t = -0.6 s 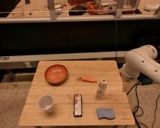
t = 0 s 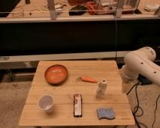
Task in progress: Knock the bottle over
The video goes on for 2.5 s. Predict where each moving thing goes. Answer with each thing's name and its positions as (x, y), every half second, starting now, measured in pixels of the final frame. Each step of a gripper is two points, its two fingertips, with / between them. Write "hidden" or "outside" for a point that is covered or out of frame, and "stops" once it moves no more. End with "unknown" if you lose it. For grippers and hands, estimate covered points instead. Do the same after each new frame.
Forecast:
robot's right gripper: (123, 93)/(118, 76) (122, 94)/(117, 76) (121, 94)/(117, 79) (119, 92)/(117, 84) (116, 90)/(116, 89) (105, 91)/(105, 90)

